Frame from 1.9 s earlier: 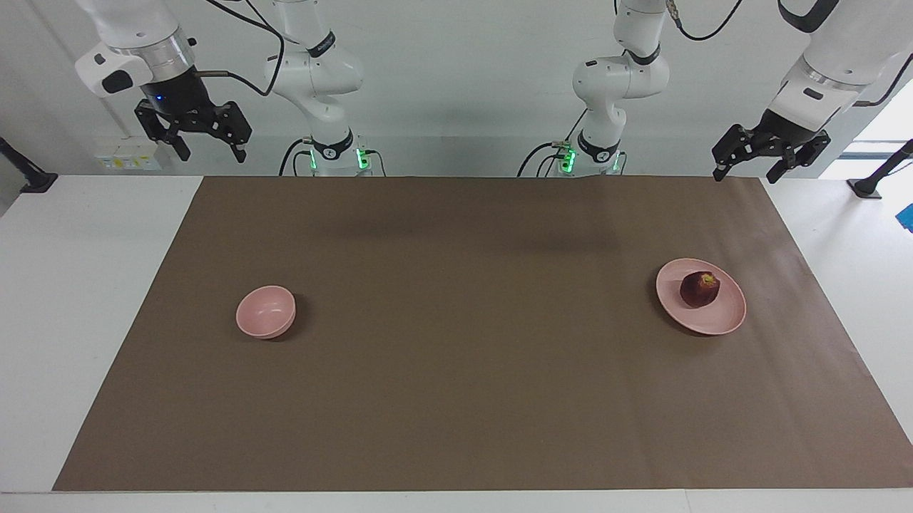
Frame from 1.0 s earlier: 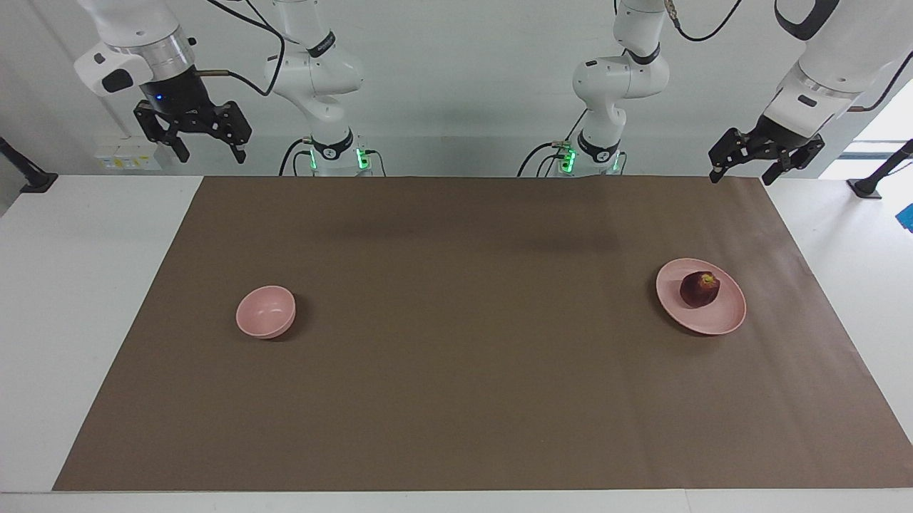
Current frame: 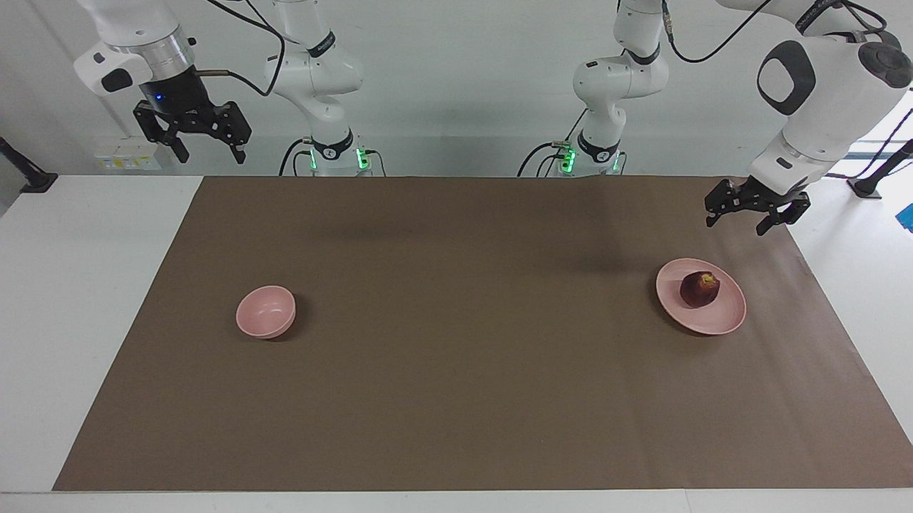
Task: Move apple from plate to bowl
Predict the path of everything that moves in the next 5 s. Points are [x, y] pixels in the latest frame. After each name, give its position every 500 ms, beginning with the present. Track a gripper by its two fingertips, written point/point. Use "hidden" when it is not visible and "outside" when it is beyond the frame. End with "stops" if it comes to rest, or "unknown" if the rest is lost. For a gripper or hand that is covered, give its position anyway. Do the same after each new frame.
red apple: [699, 288] [699, 288] [699, 288] [699, 288] [697, 289] [694, 290] [689, 290] [677, 289] [663, 286] [641, 274] [584, 260]
robot's left gripper: [712, 224]/[759, 231] [703, 251]/[746, 259] [683, 273]/[723, 280] [680, 283]/[719, 290] [681, 287]/[713, 293] [682, 288]/[713, 293] [674, 289]/[706, 294] [662, 288]/[694, 294] [647, 284]/[679, 291] [627, 271]/[660, 276] [568, 261]/[596, 260]
robot's right gripper: [187, 158]/[239, 160] [187, 158]/[239, 160] [187, 158]/[239, 160] [187, 158]/[239, 160] [187, 158]/[239, 160] [187, 158]/[240, 160] [188, 159]/[240, 160] [217, 167]/[268, 157] [261, 194]/[304, 174] [293, 213]/[327, 186] [308, 223]/[335, 191]

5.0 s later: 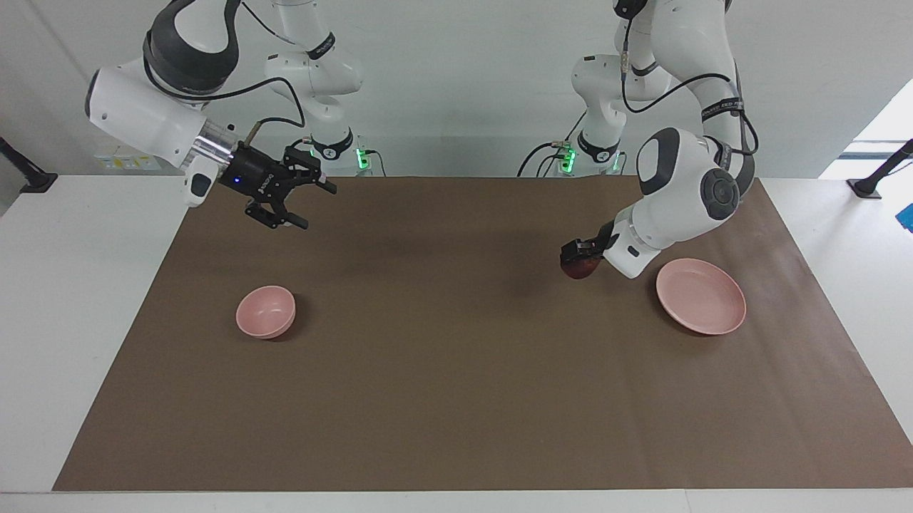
red apple: [579, 259] [520, 235] [466, 207] [417, 188] [393, 174] [374, 161] [367, 157] [360, 153] stops
robot's left gripper: [563, 261]/[591, 259] [507, 235]/[529, 233] [456, 211]/[471, 200] [403, 194]/[413, 176] [381, 179]/[392, 161] [361, 165]/[375, 148] [355, 163]/[369, 146] [349, 157]/[364, 141] [346, 156]/[361, 140] stops
robot's right gripper: [309, 224]/[335, 192] [324, 223]/[345, 187] [343, 210]/[360, 172] [360, 194]/[372, 156] [365, 187]/[375, 154] [367, 183]/[375, 153] [361, 174]/[369, 143] [362, 176]/[371, 143] [365, 168]/[374, 134] stops

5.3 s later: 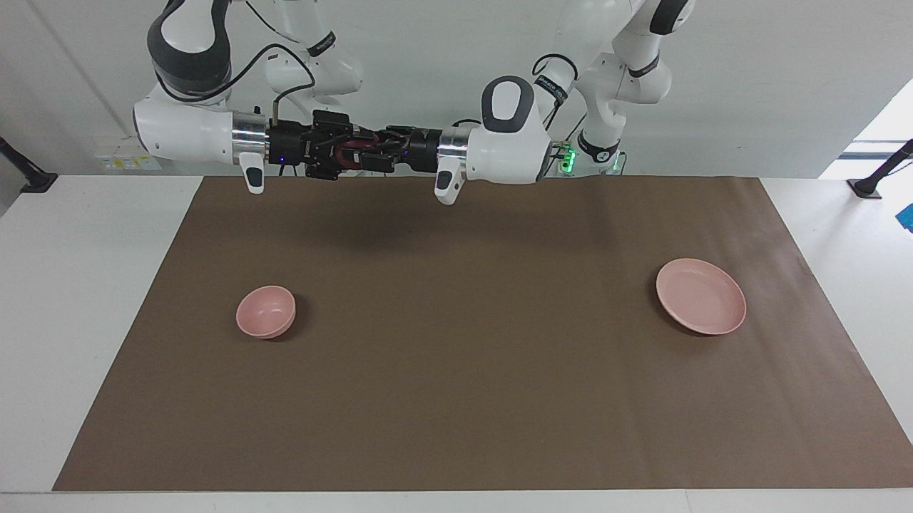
red apple: [358, 151] [358, 151] [358, 151] [344, 169] [319, 207] [296, 250] [276, 288] [262, 317] stops
robot's left gripper: [343, 151]/[358, 136] [340, 149]/[359, 131] [349, 158]/[368, 140] [419, 194]/[443, 180] [493, 221]/[521, 209] [555, 236]/[591, 238] [615, 230]/[658, 235] [662, 222]/[705, 222] [666, 223]/[708, 222] [666, 216]/[710, 216] [683, 180]/[729, 182]
robot's right gripper: [365, 164]/[373, 137] [366, 164]/[374, 137] [365, 164]/[374, 138] [353, 175]/[366, 150] [316, 220]/[341, 202] [278, 263]/[312, 249] [246, 303]/[282, 289] [241, 332]/[271, 313] [243, 332]/[271, 313] [244, 329]/[271, 310] [243, 324]/[270, 305]

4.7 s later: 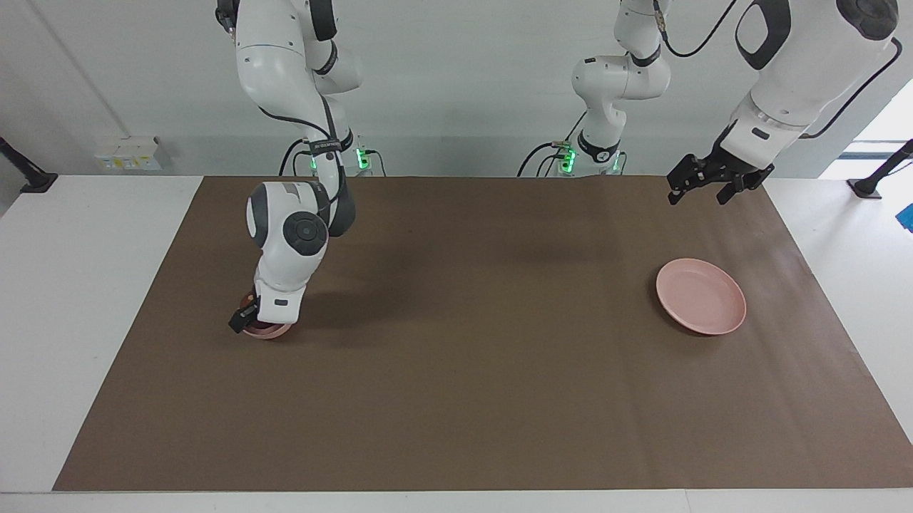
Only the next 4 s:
robot's left gripper: [674, 200]/[720, 199] [685, 178]/[732, 180] stops
robot's right gripper: [245, 325]/[272, 305] [243, 323]/[271, 304] [242, 323]/[275, 300] [244, 322]/[279, 299] [234, 300]/[281, 286] [241, 246]/[290, 243] [207, 176]/[257, 175] [191, 166]/[242, 167] [192, 167]/[244, 167]

